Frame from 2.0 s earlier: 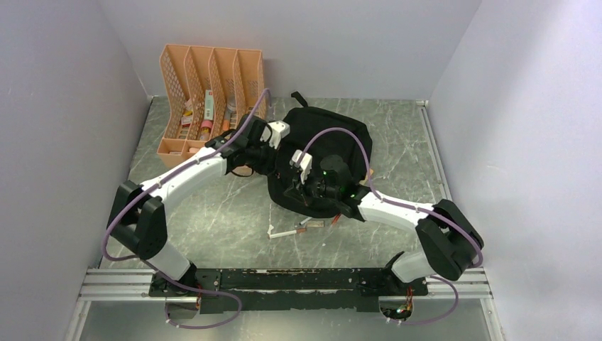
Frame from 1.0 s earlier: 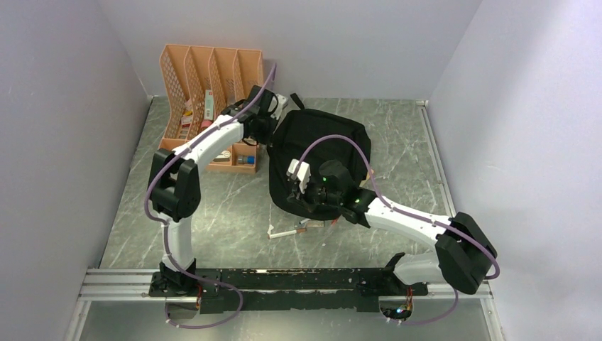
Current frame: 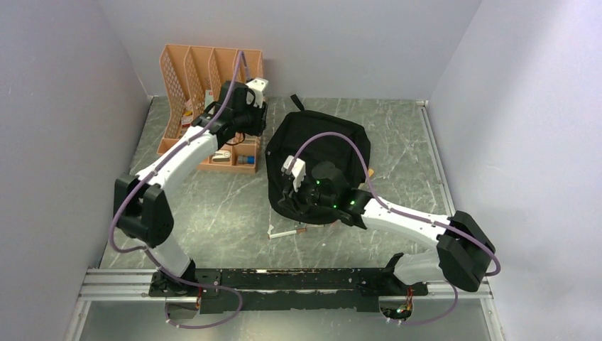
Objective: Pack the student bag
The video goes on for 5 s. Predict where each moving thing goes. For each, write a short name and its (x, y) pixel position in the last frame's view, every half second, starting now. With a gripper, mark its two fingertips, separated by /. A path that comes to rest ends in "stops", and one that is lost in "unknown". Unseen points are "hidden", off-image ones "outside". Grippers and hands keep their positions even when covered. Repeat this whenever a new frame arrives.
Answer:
robot's left gripper: (258, 124)/(266, 127) (257, 132)/(270, 137) (262, 137)/(275, 140) (295, 148)/(306, 153) (329, 138)/(344, 146) (336, 150)/(350, 159) (339, 154)/(351, 162) (345, 159)/(347, 160) (346, 161)/(346, 161) (334, 156)/(334, 156) (307, 145)/(307, 145)
robot's right gripper: (278, 202)/(282, 195) (311, 149)/(321, 147) (343, 152)/(352, 156) (351, 159)/(360, 164) (358, 171)/(366, 176) (357, 173)/(362, 176) (357, 174)/(359, 175) (357, 174)/(359, 175) (358, 175)/(359, 176) stops

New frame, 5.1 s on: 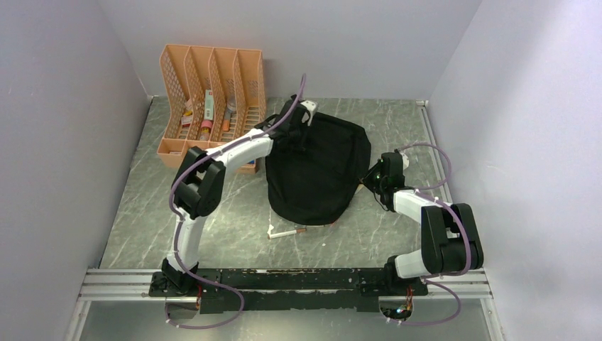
black backpack: (316, 165) (316, 165) (316, 165) (315, 166) (315, 166) (315, 166) (316, 164) (317, 153) (312, 151) stops
robot's left gripper: (303, 143)/(303, 143) (287, 133)/(287, 133) (281, 132)/(281, 132) (270, 106)/(281, 109) (250, 160)/(268, 161) (256, 178)/(273, 179) (278, 178)/(278, 178) (284, 145)/(284, 145) (273, 147)/(273, 147) stops
robot's right gripper: (362, 177)/(362, 178) (362, 178)/(363, 178) (361, 177)/(362, 178) (362, 163)/(367, 166) (352, 146)/(360, 149) (324, 138)/(335, 137) (334, 145)/(346, 144) (339, 140)/(352, 140) (330, 132)/(343, 130) (317, 136)/(330, 129) (307, 145)/(320, 134)

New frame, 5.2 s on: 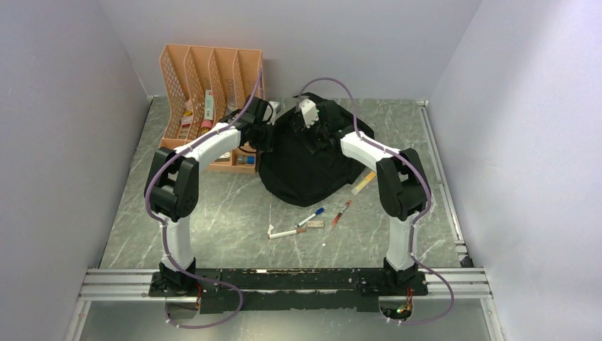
robot's left gripper: (272, 150)/(272, 150) (272, 150)/(272, 150) (272, 149)/(272, 149) (269, 148)/(275, 149) (273, 130)/(287, 136) (323, 187)/(334, 198) (357, 172)/(367, 180) (362, 180)/(373, 189) (359, 179)/(370, 188) (359, 182)/(370, 191) (359, 184)/(366, 191)
robot's right gripper: (306, 145)/(319, 133) (323, 135)/(327, 131) (326, 126)/(326, 126) (330, 121)/(330, 121) (331, 121)/(331, 121) stops

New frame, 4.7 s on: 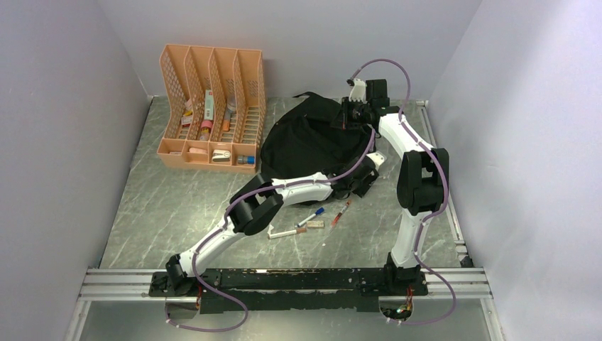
orange highlighter: hidden hidden hidden (356, 212) (319, 174) (308, 145) (312, 138) (313, 141) (315, 144) (322, 133) (328, 133)
robot's left gripper: (359, 182)/(367, 190) (364, 192)/(369, 198) (359, 201)/(362, 206) (347, 214)/(350, 219) (308, 186)/(313, 189) (301, 141)/(306, 142) (310, 141)/(315, 142) (311, 145)/(316, 145) (314, 147)/(318, 147) (320, 135)/(325, 134) (322, 133)/(333, 128)

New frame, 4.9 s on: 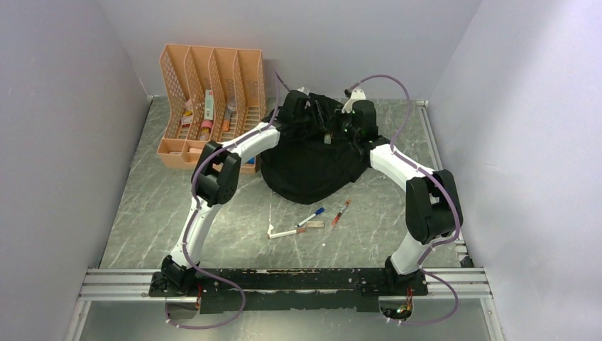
red pen: (340, 213) (340, 213) (340, 213) (340, 213) (340, 213) hidden hidden hidden (325, 189) (307, 151) (314, 149)
robot's left gripper: (323, 133)/(333, 129) (317, 135)/(327, 133) (306, 136)/(314, 137) (313, 187)/(321, 192) (333, 209)/(339, 215) (336, 215)/(342, 220) (339, 214)/(344, 219) (339, 214)/(339, 214) (329, 184)/(329, 184) (305, 145)/(305, 145) (316, 149)/(316, 149)

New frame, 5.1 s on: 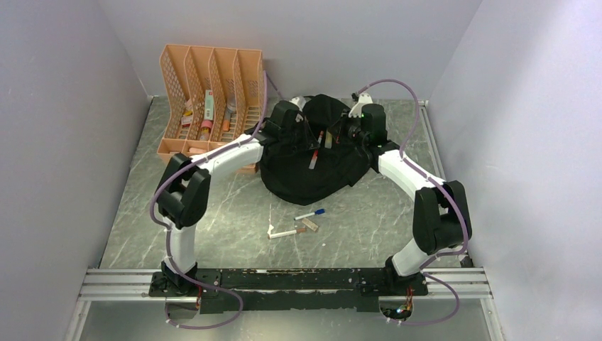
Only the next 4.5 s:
red pen: (316, 150) (322, 141) (327, 139) stops
robot's left gripper: (318, 146)/(318, 146) (320, 136)/(320, 136) (327, 130)/(327, 130) (326, 131)/(334, 127) (320, 129)/(325, 128) (298, 146)/(305, 147) (299, 189)/(307, 196) (305, 200)/(313, 209) (307, 209)/(312, 216) (309, 212)/(312, 216)

